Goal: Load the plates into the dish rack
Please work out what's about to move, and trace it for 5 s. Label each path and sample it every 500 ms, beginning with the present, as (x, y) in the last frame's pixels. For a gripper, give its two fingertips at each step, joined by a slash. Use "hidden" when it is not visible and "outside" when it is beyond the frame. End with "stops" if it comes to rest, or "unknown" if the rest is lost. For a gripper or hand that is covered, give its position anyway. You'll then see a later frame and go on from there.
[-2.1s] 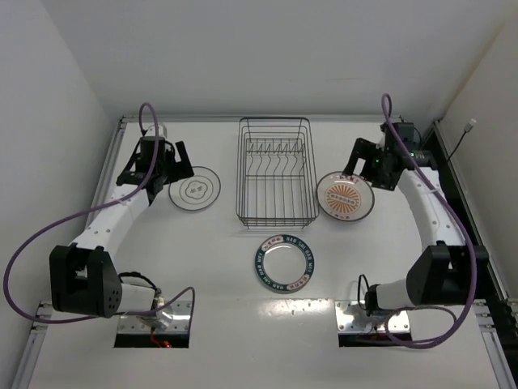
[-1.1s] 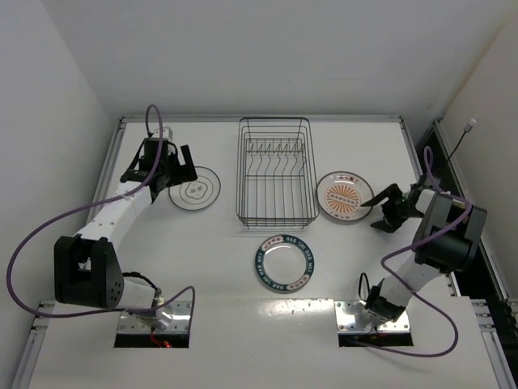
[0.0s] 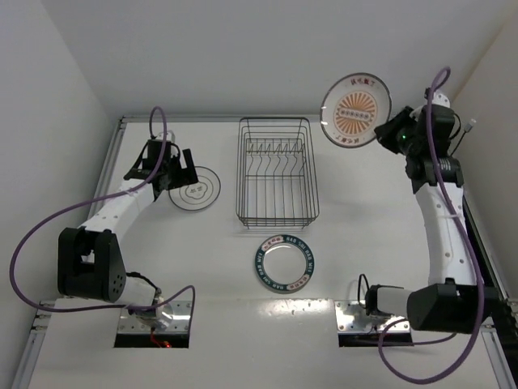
orange sunburst plate: (355, 110) (323, 131) (312, 133) (302, 141) (300, 147) stops
white plate with thin black rings: (194, 188) (194, 188) (194, 188) (194, 188) (194, 188) (197, 188) (206, 188) (205, 184) (196, 173) (215, 165) (234, 166)
robot's left gripper: (172, 182)/(196, 177) (172, 183)/(195, 178) (171, 184)/(194, 178) (172, 183)/(195, 178) (168, 189)/(191, 184) (170, 201)/(190, 195) (184, 198)/(186, 197) (189, 195)/(189, 195) (170, 172)/(170, 172) (188, 161)/(188, 161) (214, 170)/(214, 170)
robot's right gripper: (377, 129)/(377, 129) (342, 134)/(342, 134) (328, 132)/(328, 132) (311, 143)/(311, 143) (299, 146)/(307, 146) (330, 142)/(340, 142) (341, 146)/(350, 146) (347, 145)/(357, 145) (325, 155)/(334, 155) (286, 180)/(291, 182) (269, 180)/(274, 182)

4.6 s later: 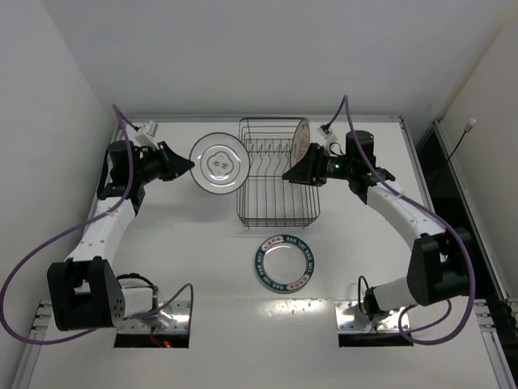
white plate with thin black rings: (219, 163) (238, 167) (264, 156) (306, 111) (297, 128) (294, 139) (291, 149) stops
robot's left gripper: (193, 162)/(193, 162) (216, 170)/(216, 170) (213, 173)/(219, 172) (187, 171)/(205, 167) (182, 174)/(200, 169) (182, 173)/(200, 168) (182, 174)/(201, 169) (180, 175)/(199, 169) (214, 256)/(226, 247) (234, 282)/(250, 272) (252, 270)/(265, 263)
robot's right gripper: (283, 178)/(288, 180) (265, 182)/(270, 183) (284, 165)/(284, 165) (323, 127)/(323, 127) (307, 131)/(307, 131) (304, 142)/(304, 142) (291, 155)/(296, 154) (297, 143)/(319, 142) (316, 184)/(337, 180) stops

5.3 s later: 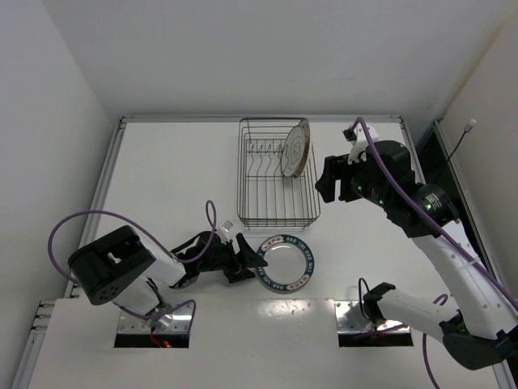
plate with green lettered rim: (284, 263) (287, 260) (286, 252) (290, 225) (284, 212) (281, 200) (280, 194) (292, 157) (297, 131) (294, 132) (285, 141)
robot's left gripper: (257, 274)/(267, 265) (267, 274)/(268, 272) (266, 271)/(266, 271) (270, 238)/(270, 238) (260, 226)/(260, 226) (257, 216)/(257, 216) (254, 214)/(254, 214) (241, 219)/(261, 212) (210, 207)/(237, 200) (195, 206)/(226, 202) (193, 210)/(224, 206)
robot's right gripper: (318, 184)/(338, 179) (320, 182)/(341, 177) (325, 181)/(346, 176) (322, 180)/(343, 174) (311, 186)/(330, 180) (305, 189)/(321, 183) (307, 186)/(307, 186) (316, 159)/(316, 159) (318, 122)/(318, 122) (301, 122)/(301, 122) (297, 129)/(297, 129)

